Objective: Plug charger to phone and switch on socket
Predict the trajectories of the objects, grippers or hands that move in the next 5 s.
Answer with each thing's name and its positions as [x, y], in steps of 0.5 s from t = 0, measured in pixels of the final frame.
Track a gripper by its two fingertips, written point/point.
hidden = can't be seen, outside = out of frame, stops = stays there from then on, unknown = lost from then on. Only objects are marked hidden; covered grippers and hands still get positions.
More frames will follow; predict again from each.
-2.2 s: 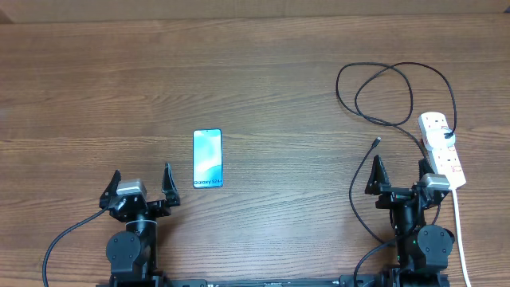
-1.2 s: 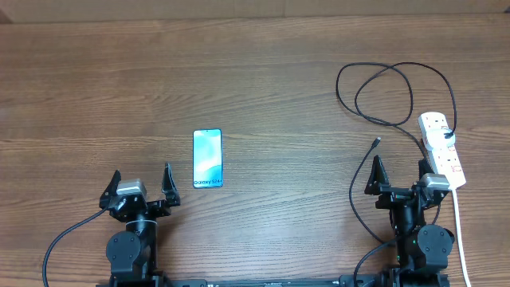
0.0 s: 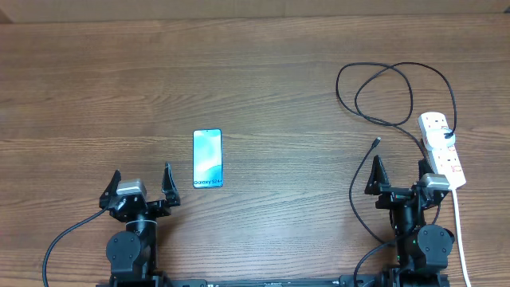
robot's left gripper: [120, 172]/[164, 165] [120, 172]/[164, 165] [123, 171]/[166, 166] [128, 168]/[173, 168] [126, 159]/[173, 162] [144, 123]/[188, 126] [186, 133]/[226, 136] [180, 160]/[218, 154] [183, 168]/[219, 163] [186, 162]/[221, 157] [188, 158]/[223, 153]

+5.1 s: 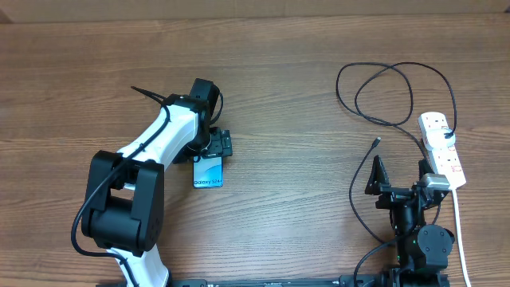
Galaxy smartphone: [208, 159] [208, 159] [208, 159] [208, 160] [208, 161] [213, 152] [227, 141] [230, 129] [230, 127] [232, 131] [232, 131]
robot's left gripper: [187, 158]/[223, 153] [189, 160]/[224, 156] [194, 158]/[221, 156] [195, 160]/[219, 157] [196, 166]/[218, 164] [198, 148]/[222, 145] [213, 144]/[238, 137] [225, 134]/[246, 120] [217, 131]/[237, 116] [223, 135]/[242, 121] [224, 135]/[242, 121]

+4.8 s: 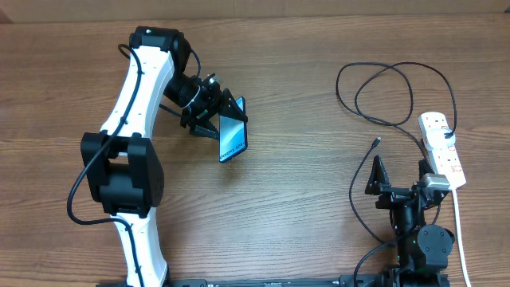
Galaxy smartphone: [232, 131] [232, 131] [232, 131] [232, 131] [232, 131] [226, 133] [214, 129] [201, 123] [188, 117] [202, 125] [224, 136]
robot's left gripper: [224, 134]/[242, 121] [224, 135]/[242, 121] [224, 135]/[242, 121] [224, 135]/[242, 121] [224, 135]/[242, 121] [220, 136]/[239, 124] [195, 130]/[218, 124] [175, 113]/[203, 110] [167, 122]/[196, 118] [195, 145]/[216, 131] [213, 144]/[228, 124]
robot's right gripper: [379, 158]/[421, 161] [379, 158]/[421, 161] [379, 158]/[421, 161] [379, 158]/[421, 161] [379, 158]/[421, 161] [379, 158]/[421, 161] [379, 158]/[421, 161] [379, 158]/[421, 161] [378, 158]/[420, 161] [361, 162]/[393, 160] [326, 184]/[337, 184]

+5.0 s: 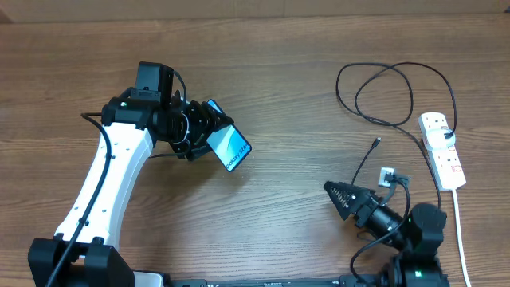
Galaxy smartphone: [224, 136] [233, 127] [233, 121] [241, 122] [245, 121] [249, 121] [249, 128] [244, 133] [244, 137] stops
robot's left gripper: [213, 144]/[228, 124] [223, 136]/[236, 115] [225, 131]/[236, 109] [230, 132]/[242, 110] [234, 131]/[246, 110] [236, 130]/[249, 109] [236, 131]/[248, 112] [221, 113]/[242, 84] [162, 121]/[191, 96] [98, 165]/[139, 138] [159, 191]/[174, 148]
robot's right gripper: [326, 184]/[337, 184] [292, 170]/[304, 159] [264, 151]/[280, 142] [239, 132]/[256, 121] [241, 130]/[252, 124] [243, 129]/[249, 126] [248, 129]/[248, 128] [249, 133]/[249, 133] [261, 133]/[261, 133] [256, 144]/[256, 144] [256, 144]/[256, 144]

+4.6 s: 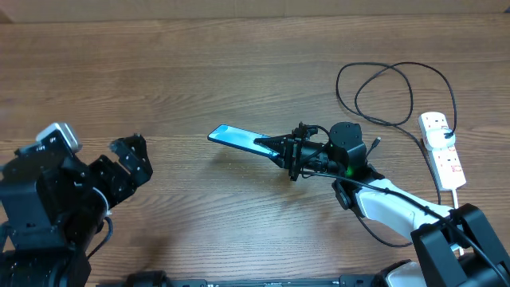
Galaxy smartphone: [245, 141] [245, 140] [245, 139] [242, 134] [241, 130] [241, 125] [241, 121] [242, 120] [233, 127] [229, 135] [234, 140]
robot's left gripper: [99, 173]/[139, 143] [170, 184]/[180, 144] [221, 146]/[229, 118] [225, 141]/[232, 118] [224, 136]/[229, 121] [228, 123]/[231, 116] [234, 113]/[234, 113] [236, 112]/[236, 111] [236, 114]/[236, 114] [220, 139]/[220, 139] [235, 137]/[235, 137]
robot's right gripper: [256, 144]/[256, 144] [256, 144]/[256, 144] [257, 142]/[257, 142] [245, 141]/[245, 141] [244, 134]/[244, 134] [243, 133]/[243, 134] [247, 126]/[247, 126] [248, 124]/[248, 126] [246, 123]/[242, 159] [255, 141]/[279, 150] [318, 126]/[350, 143]

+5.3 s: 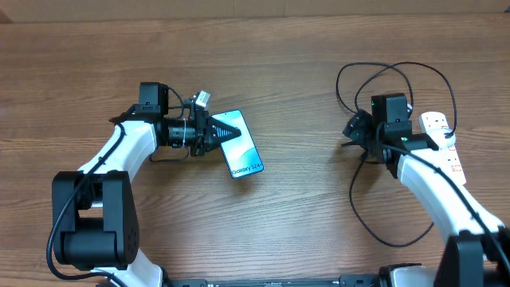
Galaxy smartphone: [237, 143] [233, 128] [229, 121] [228, 121] [227, 120] [227, 120] [228, 119] [227, 111] [233, 106] stops
black charger cable plug: hidden hidden hidden hidden [338, 154] [337, 153] [327, 155] [305, 159] [273, 158] [258, 154] [254, 154]
robot's left gripper: [237, 134]/[237, 134] [229, 113]/[229, 113] [227, 111]/[227, 111] [226, 111]/[226, 111] [226, 111]/[226, 111] [225, 111]/[225, 111] [225, 111]/[225, 111] [228, 97]/[228, 97] [237, 95]/[237, 95] stops
robot's right gripper: [351, 125]/[373, 140] [362, 143]/[382, 155] [364, 147]/[380, 156] [359, 146]/[359, 146] [335, 155]/[342, 157] [334, 151]/[346, 153] [338, 153]/[338, 153] [303, 164]/[303, 164] [266, 167]/[266, 167] [260, 157]/[260, 157] [256, 159]/[256, 159]

